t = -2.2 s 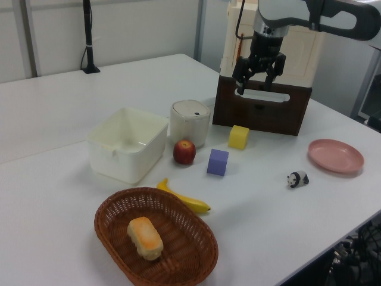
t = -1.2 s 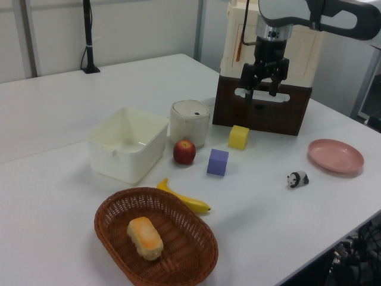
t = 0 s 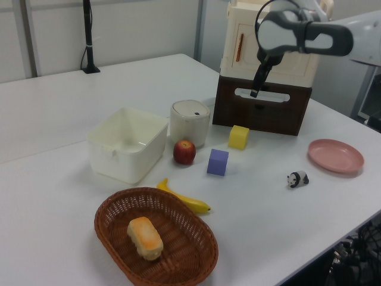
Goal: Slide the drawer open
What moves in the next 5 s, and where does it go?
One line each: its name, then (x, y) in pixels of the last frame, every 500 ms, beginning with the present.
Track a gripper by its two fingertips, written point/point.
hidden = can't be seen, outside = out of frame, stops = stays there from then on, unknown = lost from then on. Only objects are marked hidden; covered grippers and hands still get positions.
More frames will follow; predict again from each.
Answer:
gripper: (262, 80)/(254, 95) (263, 86)/(255, 101) (269, 86)/(259, 101) (265, 88)/(256, 103) (264, 87)/(254, 102) (262, 90)/(253, 104) (262, 91)/(252, 106) (261, 93)/(252, 108) (261, 94)/(252, 109) stops

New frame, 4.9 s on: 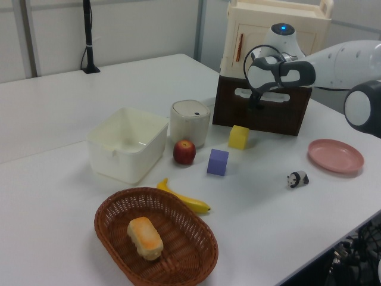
gripper: (259, 96)/(250, 110) (258, 98)/(251, 109) (258, 98)/(251, 108) (257, 98)/(252, 107) (257, 98)/(252, 107) (259, 99)/(254, 107) (260, 99)/(256, 106) stops

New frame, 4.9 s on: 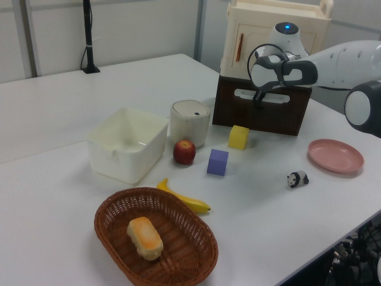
gripper: (258, 102)/(257, 104) (258, 102)/(257, 104) (258, 102)/(257, 104) (256, 103)/(255, 105) (257, 103)/(255, 105) (256, 105)/(255, 107) (256, 108)/(255, 110) (255, 110)/(254, 112) (255, 112)/(254, 114) stops

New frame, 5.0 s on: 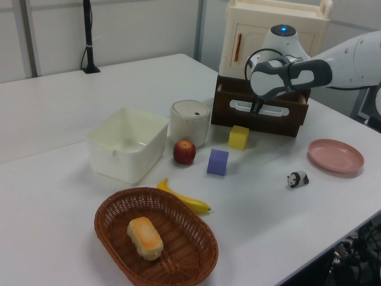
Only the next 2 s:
gripper: (254, 114)/(253, 117) (252, 113)/(248, 122) (259, 107)/(252, 123) (261, 112)/(248, 125) (254, 108)/(231, 115)

